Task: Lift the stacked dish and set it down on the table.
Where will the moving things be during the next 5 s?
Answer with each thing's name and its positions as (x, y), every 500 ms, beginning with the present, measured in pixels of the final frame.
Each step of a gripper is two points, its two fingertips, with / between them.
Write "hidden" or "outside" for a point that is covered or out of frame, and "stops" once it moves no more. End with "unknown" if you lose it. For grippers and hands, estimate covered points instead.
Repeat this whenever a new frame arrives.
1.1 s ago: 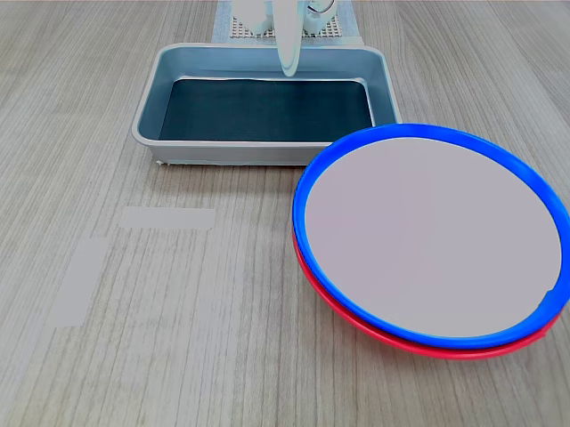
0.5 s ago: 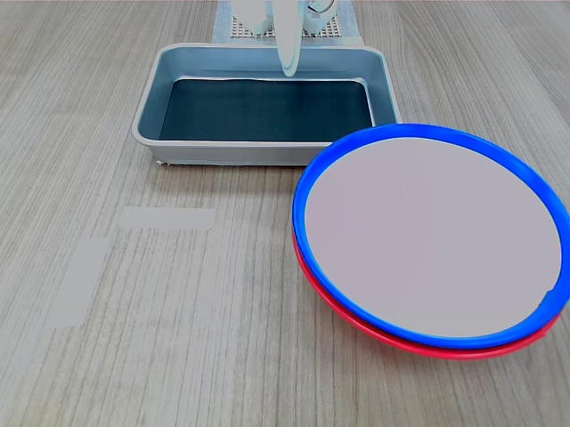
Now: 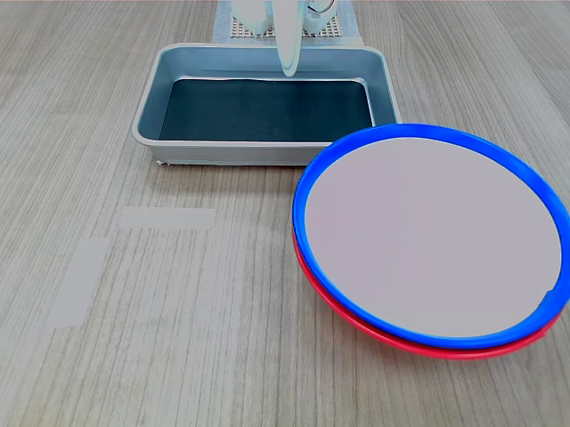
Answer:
white bowl with blue rim: (434, 237) (434, 237) (434, 237) (434, 237) (434, 237) (435, 237) (446, 240) (454, 245) (466, 221) (368, 142) (147, 167)
white bowl with red rim: (431, 251) (431, 251) (431, 251) (431, 251) (431, 251) (431, 252) (435, 258) (437, 262) (427, 255) stops
white robot gripper: (289, 76)/(288, 68) (293, 76)/(291, 68) (292, 61)/(292, 55) (333, 34)/(353, 28) (367, 108)/(404, 113) (382, 147)/(424, 156) (389, 160)/(427, 169) (385, 172)/(404, 179) (388, 147)/(405, 153) (331, 52)/(335, 53) (164, 98)/(155, 100)

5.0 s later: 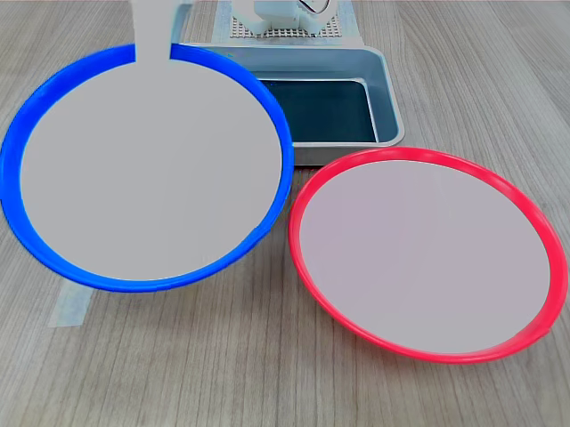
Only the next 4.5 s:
white bowl with blue rim: (147, 167) (141, 207) (135, 242) (130, 249) (130, 247) stops
white robot gripper: (164, 98)/(155, 100) (157, 132)/(147, 137) (150, 163)/(139, 169) (149, 176)/(139, 184) (173, 168)/(166, 175) (225, 131)/(219, 132) (276, 94)/(273, 89) (304, 73)/(303, 65) (300, 75)/(299, 68) (300, 76)/(299, 68)

